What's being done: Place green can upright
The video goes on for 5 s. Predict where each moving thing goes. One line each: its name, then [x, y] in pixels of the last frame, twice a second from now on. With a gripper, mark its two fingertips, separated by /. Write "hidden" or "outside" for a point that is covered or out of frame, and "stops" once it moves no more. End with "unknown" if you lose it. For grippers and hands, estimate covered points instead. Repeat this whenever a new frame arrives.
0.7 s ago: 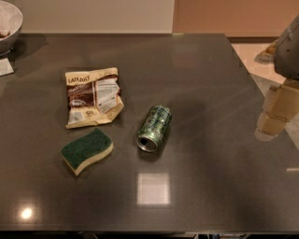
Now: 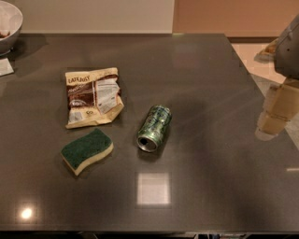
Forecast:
robot gripper: [255, 58]/[262, 138] [228, 61]/[245, 138] [202, 64]/[229, 138] [176, 70]/[215, 139] [153, 84]/[203, 144] [130, 98]/[190, 149] [121, 109]/[187, 151] [119, 120]/[189, 153] [117, 131]/[191, 154] [126, 131]/[189, 148] [140, 135]/[171, 143]

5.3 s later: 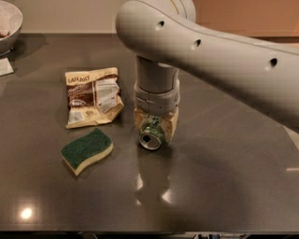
green can: [155, 126] [165, 114] [173, 104] [177, 100] [177, 102] [174, 112] [169, 120] [166, 125] [164, 129] [165, 130] [166, 129]
robot gripper: [139, 132]/[168, 142] [147, 116]/[173, 131] [156, 97]/[177, 119] [162, 88]/[177, 114] [167, 87]/[172, 114] [167, 93]/[169, 123] [164, 101]/[163, 130] [163, 107]/[158, 135] [162, 111]/[156, 138] [163, 113]/[157, 139] [165, 113]/[158, 138]

